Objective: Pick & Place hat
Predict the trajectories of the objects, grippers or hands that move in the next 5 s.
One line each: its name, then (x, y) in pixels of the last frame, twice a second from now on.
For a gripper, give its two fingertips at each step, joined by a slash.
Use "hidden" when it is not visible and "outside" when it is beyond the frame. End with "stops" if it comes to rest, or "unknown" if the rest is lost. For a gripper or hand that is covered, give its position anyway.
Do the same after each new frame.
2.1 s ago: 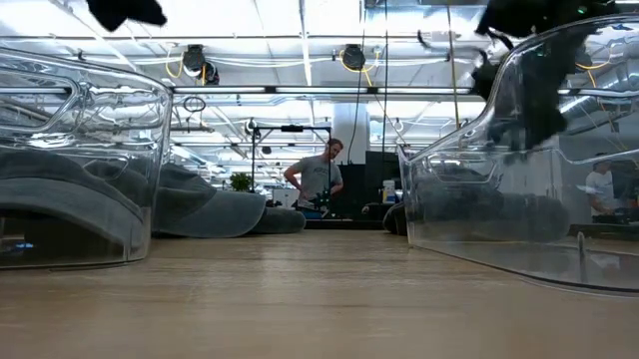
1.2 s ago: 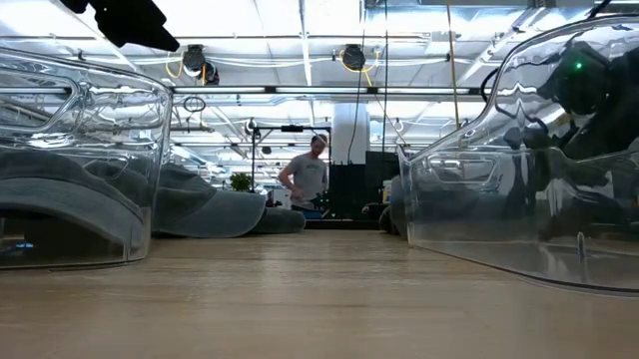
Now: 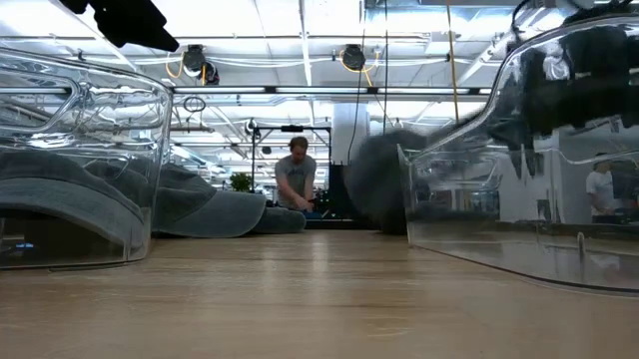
gray baseball cap: (417, 175) (405, 24) (280, 2) (283, 2) (283, 2) (281, 2) (256, 3) (193, 11) (127, 41) (82, 73) (65, 90)
clear plastic bin: (74, 160) (74, 160) (74, 160) (74, 160) (74, 160) (74, 160) (74, 160) (74, 160) (74, 160) (69, 160) (61, 161)
robot's left gripper: (181, 47)/(169, 24) (230, 1)/outside outside outside outside outside outside outside (57, 11)/(55, 9) outside outside
robot's right gripper: (455, 125)/(455, 127) (458, 13)/(458, 14) outside outside outside outside outside outside/(338, 10) outside/(344, 10) stops

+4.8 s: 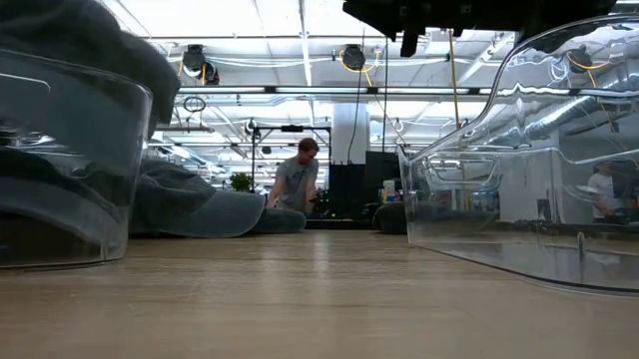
gray baseball cap: (70, 85) (58, 98) (40, 112) (38, 125) (37, 139) (36, 146) (41, 153) (55, 170) stops
gray baseball cap: (48, 206) (45, 209) (34, 211) (33, 211) (32, 211) (32, 211) (38, 211) (54, 211) stops
clear plastic bin: (62, 161) (59, 161) (48, 161) (47, 161) (46, 161) (46, 161) (52, 161) (70, 164) stops
robot's left gripper: outside outside outside outside outside outside outside outside outside (110, 13)/(107, 12) outside
robot's right gripper: outside/(344, 8) outside/(344, 8) outside/(344, 9) outside/(344, 9) (341, 4)/(343, 15) (341, 2)/(343, 13) (340, 7)/(342, 18) (340, 9)/(342, 20) (340, 12)/(342, 23) (339, 22)/(341, 32) (339, 30)/(340, 41)

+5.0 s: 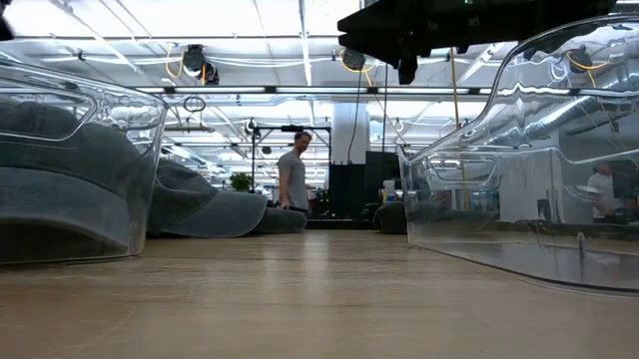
gray baseball cap: (55, 170) (55, 170) (92, 172) (130, 175) (166, 178) (197, 179) (210, 179) stops
gray baseball cap: (172, 199) (172, 199) (172, 199) (172, 199) (172, 199) (172, 199) (172, 199) (172, 199) (172, 199) (172, 199) (182, 179)
gray baseball cap: (54, 211) (54, 211) (90, 213) (125, 214) (160, 215) (190, 215) (202, 215) stops
clear plastic bin: (70, 164) (70, 164) (98, 161) (127, 159) (155, 158) (182, 158) (193, 158) stops
robot's left gripper: outside outside outside outside (101, 146)/(101, 146) (168, 134)/(168, 134) (150, 132)/(160, 125) (109, 158)/(144, 152) (118, 167)/(157, 160) (123, 188)/(163, 179) (184, 186)/(211, 164)
robot's right gripper: (339, 30)/(340, 41) (339, 24)/(339, 37) (339, 24)/(339, 36) (339, 24)/(339, 37) (339, 24)/(339, 37) (339, 26)/(339, 38) (339, 26)/(339, 38) (338, 12)/(339, 25) (341, 8)/(339, 22) stops

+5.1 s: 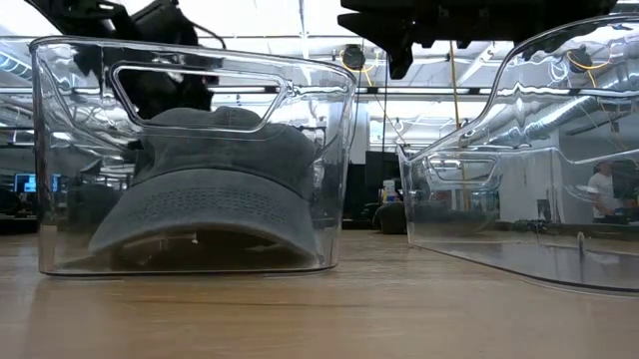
gray baseball cap: (185, 174) (199, 97) (180, 30) (155, 48) (160, 66) (170, 87) (175, 99) (200, 120) (212, 127) stops
clear plastic bin: (193, 158) (193, 158) (193, 158) (193, 158) (193, 158) (193, 158) (193, 158) (199, 159) (208, 161) stops
robot's left gripper: (206, 168)/(225, 145) (231, 70)/(231, 69) outside outside outside outside (218, 1)/outside (266, 102)/(261, 94) (244, 61)/(235, 25) (183, 13)/(175, 8) (165, 98)/(163, 98)

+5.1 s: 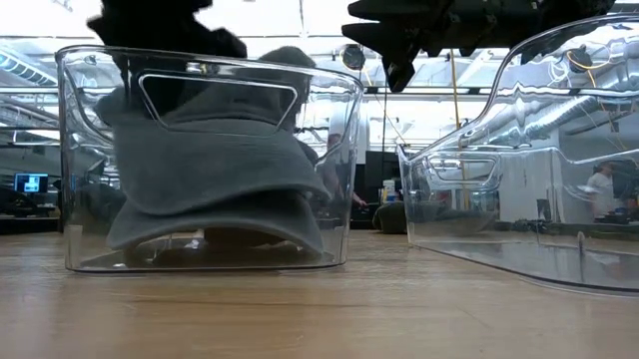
gray baseball cap: (220, 184) (197, 189) (127, 189) (134, 189) stops
gray baseball cap: (212, 132) (211, 151) (154, 149) (164, 156) stops
gray baseball cap: (214, 215) (191, 216) (119, 217) (125, 217) stops
black baseball cap: (429, 217) (429, 217) (429, 217) (429, 217) (429, 217) (429, 217) (429, 217) (430, 213) (438, 153) (453, 57) (480, 47)
clear plastic bin: (208, 161) (186, 167) (120, 161) (130, 163) stops
robot's left gripper: (164, 124)/(164, 123) (152, 199)/(151, 199) (109, 159)/(108, 159) (153, 108)/(153, 108) outside (229, 6)/outside (233, 13)/outside stops
robot's right gripper: (348, 15)/(344, 31) (348, 15)/(344, 31) (348, 16)/(344, 32) (348, 16)/(344, 32) (353, 46)/(352, 58) (411, 141)/(421, 145) (423, 191)/(431, 195) (436, 218)/(440, 216) (421, 144)/(421, 144) (463, 35)/(463, 35) (470, 4)/(470, 4)

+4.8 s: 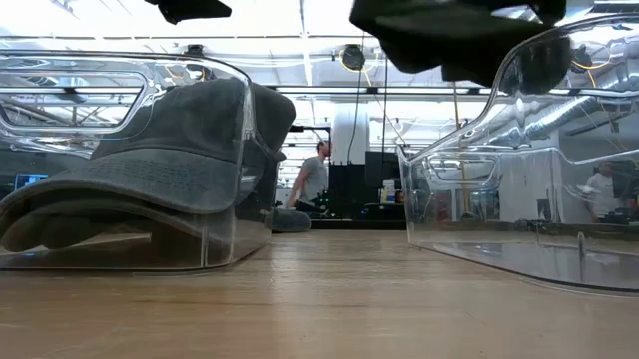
black baseball cap: (462, 42) (507, 55) (531, 122) (542, 155) (544, 164) (544, 170) (544, 170) (542, 174) (539, 183) (538, 188) (541, 188)
clear plastic bin: (534, 168) (534, 168) (536, 168) (544, 170) (549, 172) (549, 172) (549, 172) (549, 172) (548, 172) (549, 173) (552, 176)
robot's right gripper: (455, 14)/(455, 14) (483, 18)/(483, 18) (511, 82)/(511, 82) (549, 133)/(549, 133) (546, 130)/(558, 138) (495, 39)/(507, 63) outside (526, 91)/(526, 91) (547, 159)/(547, 159) (537, 177)/(537, 177) (530, 121)/(530, 121)

